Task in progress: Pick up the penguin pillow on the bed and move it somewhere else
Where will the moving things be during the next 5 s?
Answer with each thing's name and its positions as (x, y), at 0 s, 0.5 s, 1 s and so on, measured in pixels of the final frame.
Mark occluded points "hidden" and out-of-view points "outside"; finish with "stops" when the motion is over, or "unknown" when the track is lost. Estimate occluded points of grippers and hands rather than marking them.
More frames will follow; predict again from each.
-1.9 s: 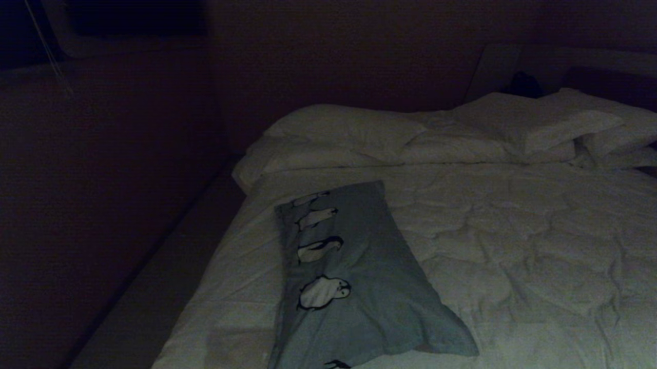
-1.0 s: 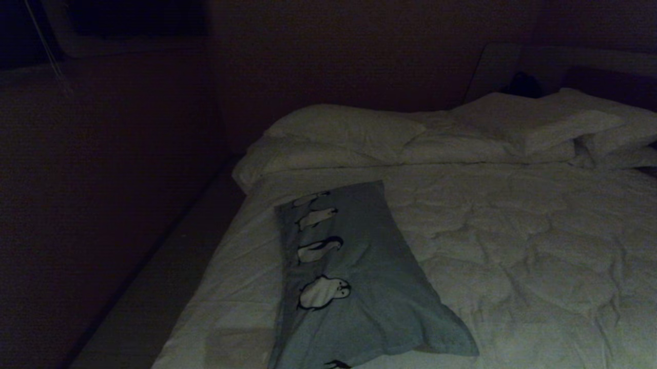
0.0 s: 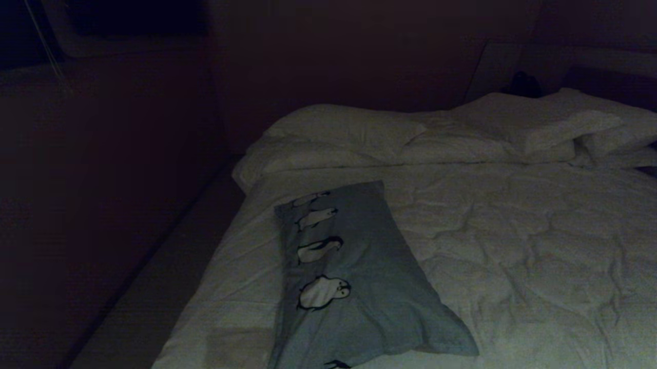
robot's right gripper: outside outside (605, 351) (538, 268) (476, 240) (446, 242) (434, 237) (425, 237) (418, 228) (407, 230) (388, 243)

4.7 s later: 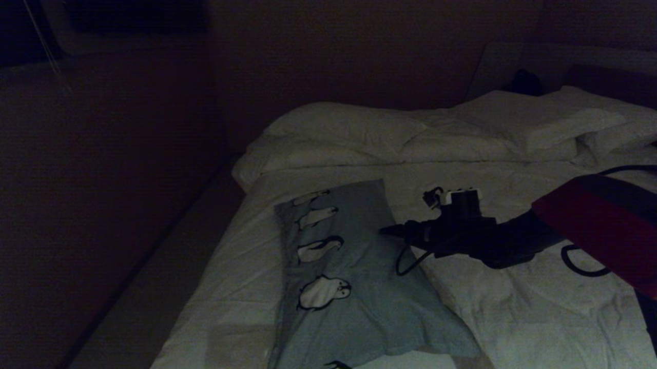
blue penguin pillow: (354, 281) (353, 281) (352, 281) (352, 280) (363, 271) (385, 255) (419, 232) (440, 214) (460, 198) (469, 192) (469, 194)
robot's right gripper: (400, 233) (381, 251) (376, 258) (377, 252) (384, 231) (401, 203) (420, 177) (440, 156) (468, 133) (478, 123) (478, 123)

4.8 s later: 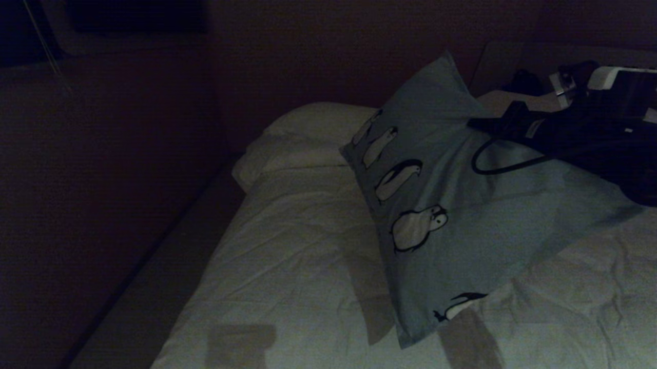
blue penguin pillow: (469, 193) (469, 195) (469, 198) (471, 199) (471, 199) (471, 199) (471, 199) (471, 199) (471, 199) (478, 196) (496, 187)
robot's right gripper: (479, 122) (478, 123) (478, 123) (479, 123) (478, 123) (478, 123) (478, 123) (479, 122) (479, 122) (480, 123) (512, 118)

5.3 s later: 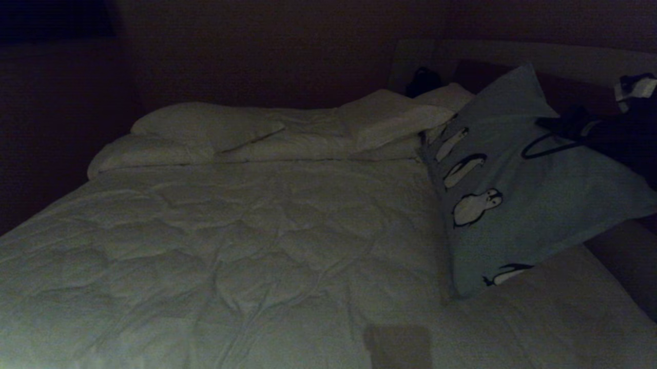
blue penguin pillow: (521, 181) (535, 194) (544, 206) (545, 221) (550, 226) (558, 227) (564, 230) (570, 234) (567, 240) stops
robot's right gripper: (540, 121) (560, 136) (570, 150) (560, 163) (572, 167) (580, 168) (577, 176) (602, 167) (632, 134) (619, 115) (579, 104)

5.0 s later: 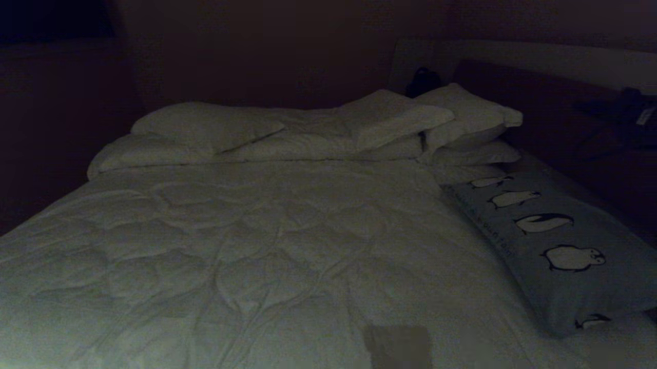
robot's right gripper: (579, 104) (518, 73) (527, 114) (617, 234) outside outside outside outside stops

